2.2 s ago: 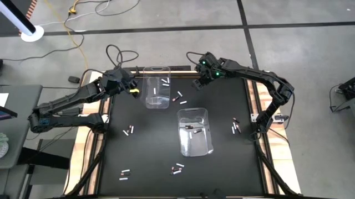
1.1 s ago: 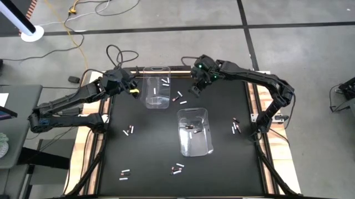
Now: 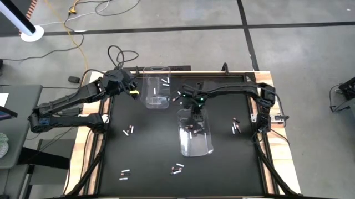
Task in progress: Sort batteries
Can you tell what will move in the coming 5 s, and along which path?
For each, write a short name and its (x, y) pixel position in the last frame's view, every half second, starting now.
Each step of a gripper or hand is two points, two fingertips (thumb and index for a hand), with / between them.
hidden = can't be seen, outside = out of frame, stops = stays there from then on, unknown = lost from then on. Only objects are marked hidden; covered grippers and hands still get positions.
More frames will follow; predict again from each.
clear plastic container with black batteries: (195, 132) (197, 129) (200, 124) (210, 108) (209, 97) (202, 93) (202, 91) stops
robot's right gripper: (192, 118)/(191, 111) (196, 115)/(196, 115) (200, 106)/(200, 105) (211, 91)/(211, 91) (211, 81)/(211, 81) (205, 78)/(205, 78) (203, 76)/(203, 76) (203, 75)/(203, 74) (204, 73)/(205, 71) (206, 66)/(208, 61) (205, 65)/(210, 62)

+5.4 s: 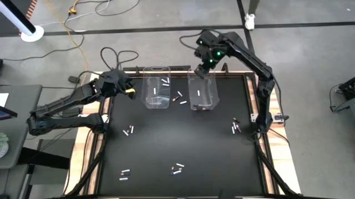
clear plastic container with black batteries: (203, 90) (203, 90) (203, 90) (203, 90) (203, 90) (203, 90) (207, 89) (211, 89) stops
white battery: (125, 171) (125, 171) (125, 171) (125, 171) (125, 170) (125, 169) (125, 167) (125, 165) (125, 163) (125, 161) (125, 159)
hand on the left: outside outside outside (307, 104)/(305, 108) (285, 125)/(282, 129) (285, 124)/(282, 127) (285, 119)/(282, 122) (285, 113)/(282, 117) (287, 107)/(285, 110) (290, 101)/(288, 104) (288, 98)/(286, 101)
hand on the right: outside outside (278, 15)/(273, 15) (283, 43)/(278, 44) (328, 61)/(323, 62) (333, 64)/(329, 65) (340, 61)/(336, 61) (347, 58)/(343, 57) (349, 57)/(345, 56) (344, 55)/(340, 54) (328, 41)/(324, 41)
robot's left gripper: (134, 78)/(137, 81) (129, 86)/(132, 89) (129, 91)/(131, 94) stops
robot's right gripper: (198, 75)/(202, 71) (192, 97)/(194, 92) (189, 119)/(193, 116) (175, 133)/(178, 131) (178, 125)/(178, 124) (182, 112)/(182, 111) (191, 109)/(191, 109) (200, 109)/(201, 109) (199, 111)/(200, 111) (198, 117)/(199, 117) (181, 125)/(186, 122)

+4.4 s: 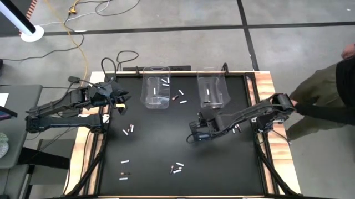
white battery: (125, 161) (125, 160) (125, 158) (124, 155) (124, 153) (124, 151) (124, 149) stops
hand on the left: (291, 101)/(288, 105) (289, 98)/(286, 102) (292, 98)/(289, 102) (304, 102)/(300, 106) (318, 107)/(313, 113) (342, 87)/(339, 91) (338, 76)/(340, 80) (337, 76)/(340, 81) (339, 78)/(341, 82) stops
hand on the right: (347, 57)/(343, 57) (331, 44)/(328, 44) (323, 43)/(319, 43) (326, 57)/(322, 57) outside (353, 40)/(351, 39) (347, 38)/(343, 39) (346, 39)/(342, 40) stops
robot's right gripper: (200, 115)/(201, 115) (184, 124)/(188, 121) (175, 122)/(181, 115) (180, 103)/(183, 96) (184, 105)/(185, 97) (184, 104)/(184, 97) (184, 106)/(184, 102) (185, 107)/(185, 107) (186, 104)/(186, 103) (172, 92)/(172, 92) (173, 92)/(173, 92)

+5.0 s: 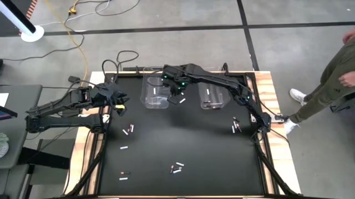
hand on the left: (339, 79)/(341, 83) (338, 79)/(340, 83) (337, 79)/(339, 83) (337, 78)/(339, 82) (337, 78)/(339, 82) (337, 78)/(339, 82) (337, 78)/(339, 82) (337, 77)/(339, 81) (333, 79)/(334, 83) (324, 84)/(322, 89) (314, 90)/(310, 95)
robot's right gripper: (173, 92)/(173, 92) (162, 86)/(162, 86) (158, 89)/(158, 89) (159, 90)/(159, 89) (178, 84)/(179, 83) (184, 101)/(186, 97) (182, 107)/(182, 101) (183, 105)/(182, 100) (183, 104)/(182, 101) (183, 103)/(183, 103) (187, 104)/(187, 104)

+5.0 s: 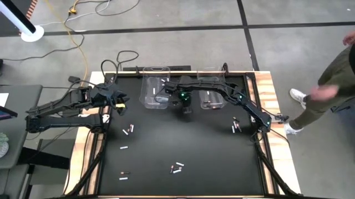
hand on the left: (314, 90)/(310, 95) (290, 107)/(286, 110) (301, 108)/(299, 112) (306, 104)/(301, 109) (296, 102)/(288, 110) (315, 108)/(315, 114) (344, 76)/(345, 81) outside (321, 39)/(318, 43) (303, 39)/(306, 45) outside
hand on the right: (348, 44)/(344, 44) outside outside outside (352, 53)/(349, 53) outside (345, 53)/(341, 54) (345, 39)/(341, 41) outside outside outside
robot's right gripper: (187, 104)/(187, 104) (187, 98)/(187, 98) (168, 77)/(168, 77) (157, 86)/(158, 86) (159, 91)/(159, 91) (159, 92)/(160, 90) (159, 84)/(160, 82) (176, 81)/(178, 78) (182, 86)/(184, 82) (178, 88)/(183, 82) (178, 94)/(182, 88)

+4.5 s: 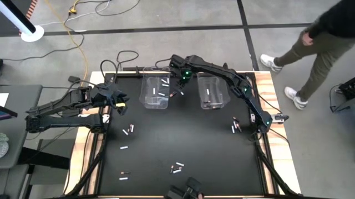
robot's right gripper: (178, 88)/(183, 82) (178, 94)/(182, 88) (179, 95)/(182, 90) (181, 94)/(182, 92) (181, 95)/(182, 92) (182, 95)/(182, 93) (182, 95)/(182, 93) (183, 94)/(183, 93) (183, 92)/(183, 91) (184, 90)/(184, 89) (174, 81)/(174, 79)

